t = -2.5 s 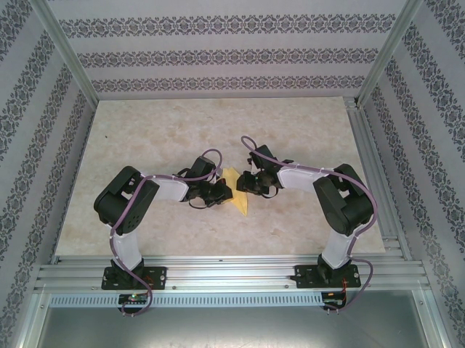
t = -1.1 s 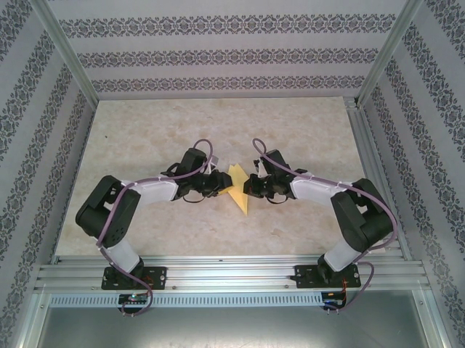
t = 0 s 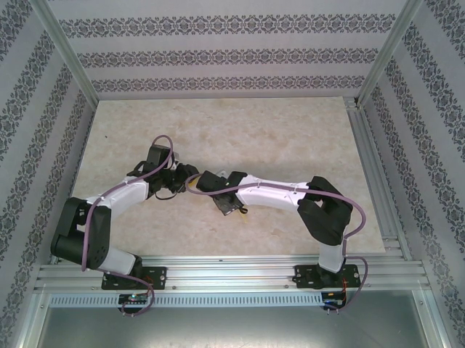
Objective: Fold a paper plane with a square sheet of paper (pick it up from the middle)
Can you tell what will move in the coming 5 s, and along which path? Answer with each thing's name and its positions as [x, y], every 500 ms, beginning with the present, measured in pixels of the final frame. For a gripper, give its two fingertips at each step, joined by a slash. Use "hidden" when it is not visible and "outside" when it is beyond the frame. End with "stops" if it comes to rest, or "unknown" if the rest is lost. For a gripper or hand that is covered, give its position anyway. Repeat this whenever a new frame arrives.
robot's left gripper: [195, 182]/[200, 176] [197, 185]/[202, 179] [208, 188]/[213, 183] [223, 185]/[228, 179] [223, 188]/[228, 182] [224, 187]/[228, 182] [227, 186]/[227, 185] [229, 184]/[229, 184] [229, 184]/[230, 184] [229, 184]/[230, 184] [228, 183]/[231, 181]
robot's right gripper: [233, 201]/[233, 201] [227, 210]/[228, 209] [229, 203]/[230, 203] [227, 202]/[228, 202] [228, 204]/[231, 203] [229, 209]/[237, 207] [234, 206]/[238, 205] [234, 204]/[243, 199] [239, 214]/[247, 208] [242, 213]/[245, 210] [240, 210]/[240, 210]

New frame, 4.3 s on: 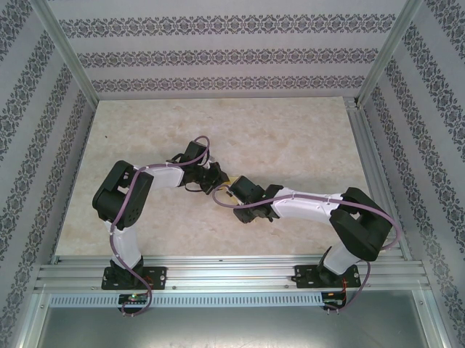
yellow folded paper: [240, 195] [240, 194] [234, 194] [234, 191] [236, 189] [238, 188] stops
robot's left gripper: [229, 184]/[230, 184] [230, 183]/[230, 183] [220, 181]/[227, 173] [216, 176]/[220, 173] [222, 183]/[224, 181] [227, 188]/[229, 187] [233, 186]/[235, 184] [236, 187]/[238, 186] stops
robot's right gripper: [240, 214]/[246, 208] [243, 211]/[243, 211] [235, 211]/[235, 211] [232, 208]/[232, 208] [234, 205]/[234, 205] [236, 205]/[236, 205] [235, 203]/[235, 203] [236, 203]/[237, 203] [238, 202]/[243, 203] [237, 207]/[244, 207] [237, 206]/[241, 206]

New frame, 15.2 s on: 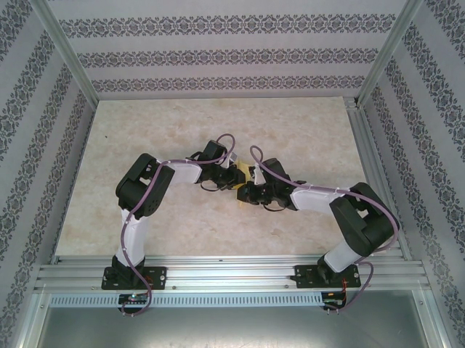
robot's left gripper: [244, 185]/[246, 184] [244, 185]/[247, 184] [244, 185]/[247, 184] [245, 185]/[247, 184] [244, 185]/[246, 183] [244, 185]/[246, 183] [244, 184]/[249, 181] [242, 176]/[248, 172] [245, 172]/[250, 169] [243, 170]/[248, 167] [245, 166]/[249, 163]

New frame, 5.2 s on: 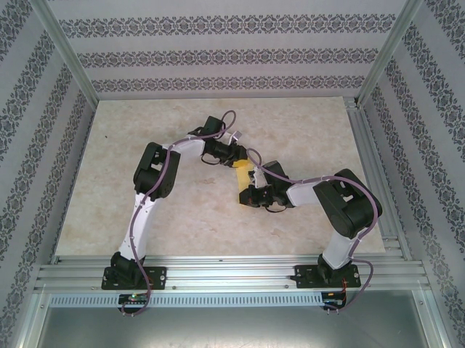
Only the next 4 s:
yellow folded paper: [244, 178] [244, 180] [245, 182] [245, 182] [244, 182] [241, 187] [240, 189] stops
robot's left gripper: [245, 163]/[249, 160] [242, 154]/[246, 151] [226, 132]/[233, 128] [209, 178]/[216, 174] stops
robot's right gripper: [238, 203]/[238, 203] [241, 206]/[241, 206] [250, 172]/[257, 174] [251, 180]/[257, 182] [242, 181]/[248, 183] [236, 193]/[242, 193] [234, 195]/[244, 195] [237, 195]/[248, 195] [238, 199]/[241, 198]

